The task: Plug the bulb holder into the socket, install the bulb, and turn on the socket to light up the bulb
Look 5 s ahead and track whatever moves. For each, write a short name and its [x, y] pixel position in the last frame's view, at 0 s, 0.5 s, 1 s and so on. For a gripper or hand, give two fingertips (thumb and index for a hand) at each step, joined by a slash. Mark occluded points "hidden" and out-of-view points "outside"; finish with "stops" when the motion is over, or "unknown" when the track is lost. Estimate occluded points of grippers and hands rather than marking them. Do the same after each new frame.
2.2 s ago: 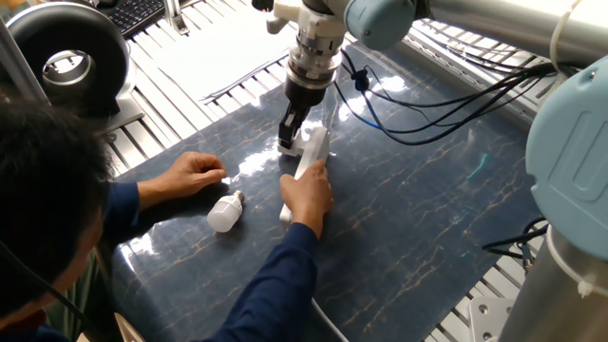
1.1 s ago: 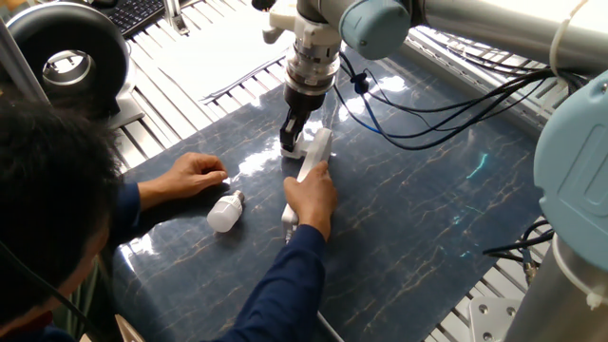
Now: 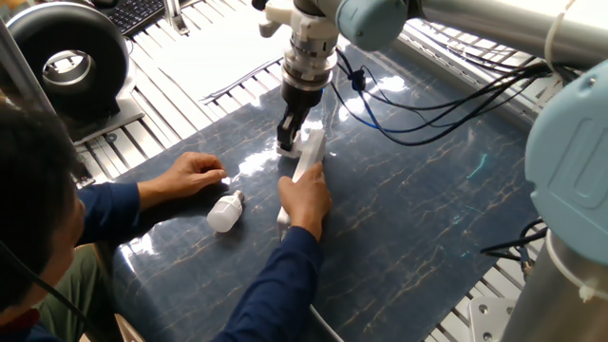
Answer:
white light bulb: [225, 212] [225, 212] [225, 212] [225, 212] [225, 212] [225, 212] [225, 212] [224, 195] [222, 166] [222, 144] [232, 147]
white bulb holder: [290, 147] [289, 145] [279, 142] [281, 141] [285, 143] [284, 143] [290, 140] [291, 140] [291, 140] [294, 141] [305, 144]
white power strip: [302, 177] [300, 174] [295, 169] [296, 170] [301, 176] [298, 176] [303, 176] [304, 176] [303, 175] [306, 175] [315, 178]
hand on the left: [225, 174]/[224, 168] [225, 174]/[224, 168] [225, 174]/[224, 168] [225, 174]/[224, 168] [225, 173]/[223, 167] [224, 172]/[222, 166] [224, 173]/[222, 167] [224, 170]/[223, 158] [222, 166]/[225, 142] [223, 163]/[229, 129] [229, 166]/[236, 131]
hand on the right: [283, 179]/[318, 163] [281, 175]/[316, 160] [276, 171]/[311, 158] [277, 171]/[312, 159] [274, 185]/[313, 169] [268, 197]/[300, 183] [276, 198]/[304, 187] [278, 198]/[305, 187] [278, 198]/[305, 187] [279, 198]/[305, 188] [283, 200]/[310, 190]
gripper: [298, 153]/[305, 140] [285, 150]/[298, 123] [279, 146]/[292, 118] [272, 147]/[287, 121] [269, 126]/[277, 112] [263, 103]/[264, 103] [259, 97]/[259, 97] [262, 92]/[262, 92] [260, 89]/[260, 88] [264, 84]/[264, 84] [244, 103]/[251, 88]

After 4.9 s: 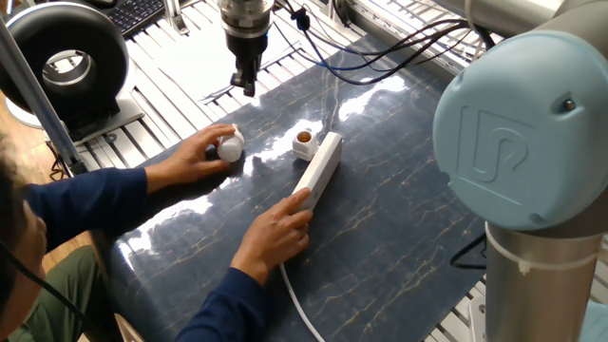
white light bulb: [231, 145] [237, 152] [244, 161] [248, 171] [252, 185] [253, 183] [243, 158] [242, 137] [244, 143] [248, 134] [249, 136]
hand on the left: [228, 165]/[235, 129] [234, 170]/[243, 137] [232, 181]/[244, 150] [233, 188]/[246, 160] [237, 194]/[249, 171] [238, 189]/[244, 169] [233, 170]/[232, 154] [239, 156]/[235, 140] [244, 162]/[239, 140] [247, 153]/[242, 133] [244, 155]/[242, 136]
gripper: [245, 102]/[252, 88] [245, 104]/[248, 97] [244, 111]/[252, 98] [249, 108]/[249, 108] [248, 106]/[248, 106] [246, 109]/[252, 99] [241, 115]/[253, 94] [249, 105]/[249, 105] [241, 114]/[258, 88] [245, 109]/[252, 97] [253, 104]/[253, 104]

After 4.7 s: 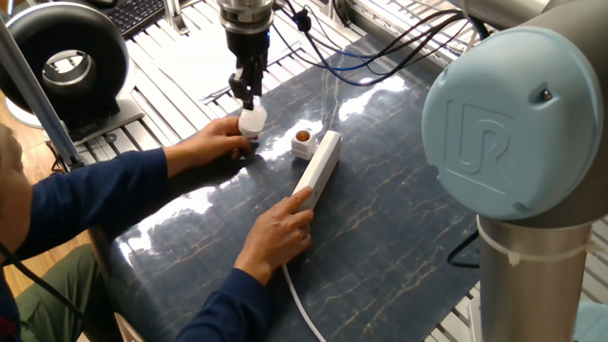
white light bulb: [252, 124] [248, 143] [247, 141] [250, 152] [256, 161] [256, 160] [256, 158] [256, 157] [256, 157] [240, 120] [235, 108]
hand on the left: [249, 143]/[245, 125] [240, 162]/[240, 143] [241, 160]/[240, 140] [243, 169]/[243, 145] [248, 175]/[249, 152] [248, 174]/[249, 149] [248, 173]/[249, 148] [248, 172]/[249, 147] [248, 171]/[248, 146] [237, 142]/[233, 123] [234, 129]/[226, 113]
gripper: [252, 103]/[252, 103] [253, 105]/[253, 104] [243, 112]/[258, 91] [239, 112]/[256, 89] [251, 105]/[251, 105] [254, 105]/[254, 105] [247, 110]/[260, 94] [241, 113]/[258, 91] [236, 115]/[253, 93] [223, 116]/[243, 96] [220, 113]/[240, 93]

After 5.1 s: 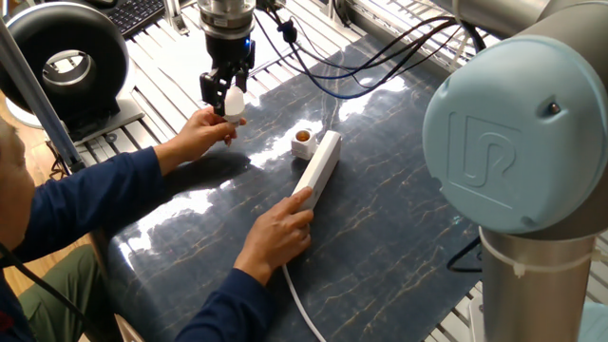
white light bulb: [234, 105] [233, 102] [236, 100] [246, 101] [258, 100] [270, 101] [281, 102] [280, 104] stops
white bulb holder: [305, 144] [305, 144] [305, 144] [305, 144] [303, 144] [294, 142] [285, 140] stops
white power strip: [315, 177] [315, 177] [315, 177] [315, 177] [314, 176] [307, 175] [300, 173] [298, 170] stops
hand on the left: [234, 126]/[224, 111] [232, 124]/[224, 109] [235, 122]/[227, 108] [240, 138]/[234, 124] [242, 165]/[243, 153] [255, 153]/[259, 144] [268, 142]/[275, 136] [260, 140]/[272, 134] [260, 140]/[271, 135] [264, 142]/[271, 134] [269, 144]/[273, 131]
hand on the right: [283, 199]/[311, 189] [283, 199]/[311, 189] [283, 199]/[311, 189] [283, 200]/[311, 189] [282, 200]/[311, 188] [278, 199]/[305, 185] [274, 199]/[300, 182] [272, 197]/[298, 179] [272, 196]/[297, 178] [272, 196]/[296, 178] [270, 195]/[300, 172]
gripper: [220, 113]/[239, 93] [223, 111]/[238, 95] [236, 104]/[236, 103] [243, 105]/[243, 105] [256, 104]/[257, 103] [269, 104]/[270, 103] [278, 105]/[278, 105] [276, 108]/[276, 107] stops

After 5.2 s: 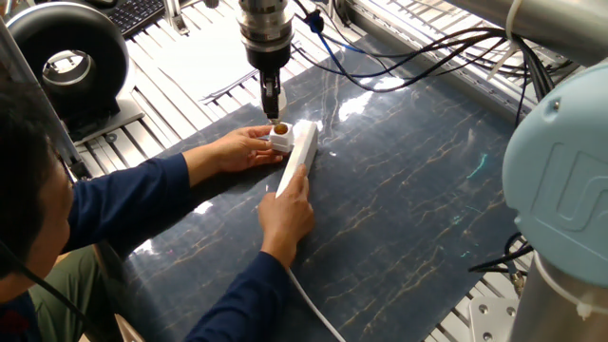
gripper: [274, 108]/[274, 107] [268, 111]/[268, 111] [278, 116]/[277, 116] [282, 113]/[282, 113] [281, 117]/[281, 116] [281, 115]/[281, 114] [280, 114]/[279, 114] [280, 117]/[279, 116] stops

